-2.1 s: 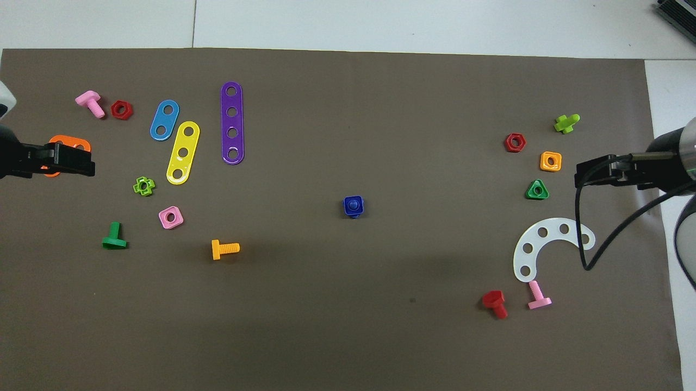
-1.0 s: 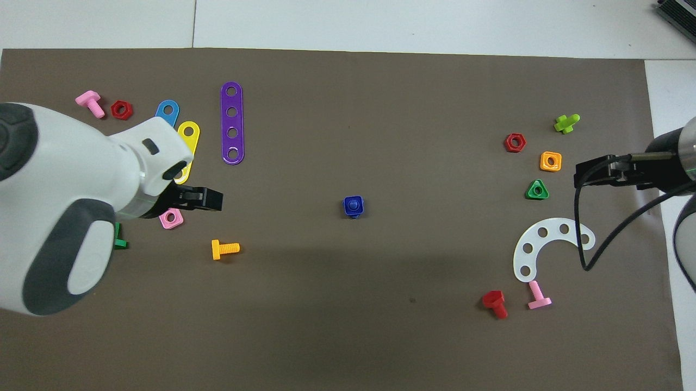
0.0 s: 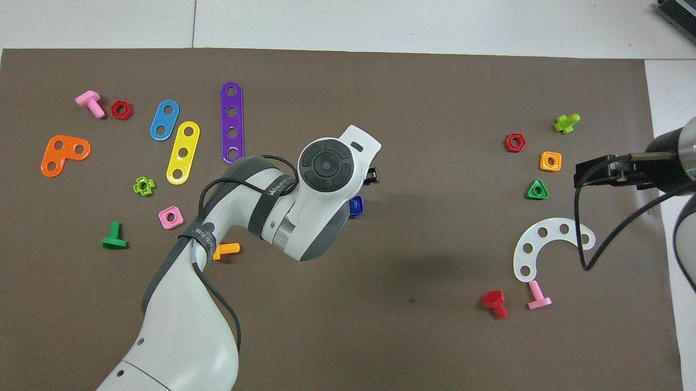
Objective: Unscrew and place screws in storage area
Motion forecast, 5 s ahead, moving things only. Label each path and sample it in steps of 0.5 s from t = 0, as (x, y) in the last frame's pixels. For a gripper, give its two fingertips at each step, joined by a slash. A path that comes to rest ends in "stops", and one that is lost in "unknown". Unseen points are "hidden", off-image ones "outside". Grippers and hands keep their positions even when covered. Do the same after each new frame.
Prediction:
blue square nut: (353, 205) hidden hidden hidden (282, 172) (210, 193) (210, 205) stops
robot's left gripper: (364, 182)/(328, 188) (366, 198)/(334, 203) (359, 199)/(340, 202) (355, 189)/(337, 192) (294, 165)/(274, 168) (214, 187)/(195, 186) (223, 196)/(196, 194) (184, 193)/(144, 193) (109, 220)/(60, 221) (53, 199)/outside (54, 173)/outside
robot's right gripper: (638, 181)/(579, 180) (638, 181)/(579, 180) (638, 181)/(579, 180) (638, 181)/(580, 180) (638, 181)/(579, 180) (638, 181)/(580, 180) (637, 182)/(578, 183) (574, 180)/(519, 181) (455, 187)/(408, 181) (389, 192)/(348, 187) (366, 198)/(332, 196)

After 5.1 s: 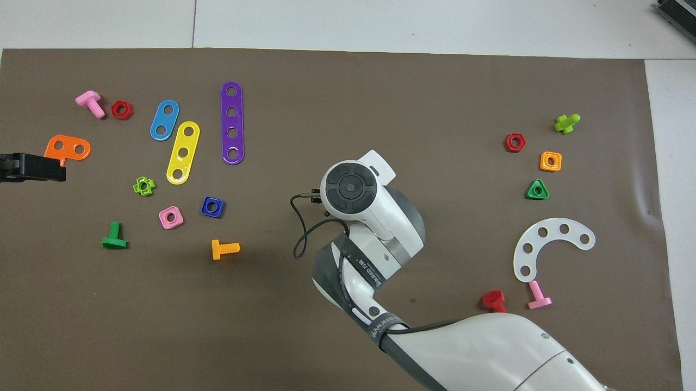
blue screw: hidden hidden hidden hidden hidden (466, 169) (489, 187) (493, 192) stops
robot's left gripper: (55, 173)/outside (64, 176)/(4, 179) (68, 177)/(9, 180) (67, 176)/(8, 179) (69, 176)/(10, 178) (69, 176)/(10, 178) (69, 176)/(10, 178) (69, 176)/(10, 178) (69, 176)/(11, 178) (65, 172)/(5, 174) (18, 161)/outside
robot's right gripper: (365, 199)/(332, 197) (365, 197)/(337, 196) (363, 195)/(343, 195) (358, 196)/(348, 196) (412, 159)/(404, 158) (484, 165)/(476, 164) (499, 180)/(492, 179) (514, 179)/(488, 177) (557, 165)/(512, 159) (612, 160)/(555, 149) (624, 169)/(563, 160)

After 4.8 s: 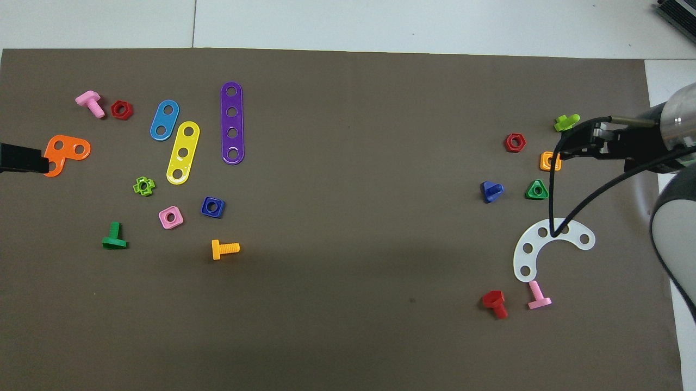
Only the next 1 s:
robot's left gripper: (38, 164)/outside (2, 156)/outside (26, 165)/outside
robot's right gripper: (626, 163)/(566, 152) (619, 174)/(558, 167) (618, 175)/(558, 168)

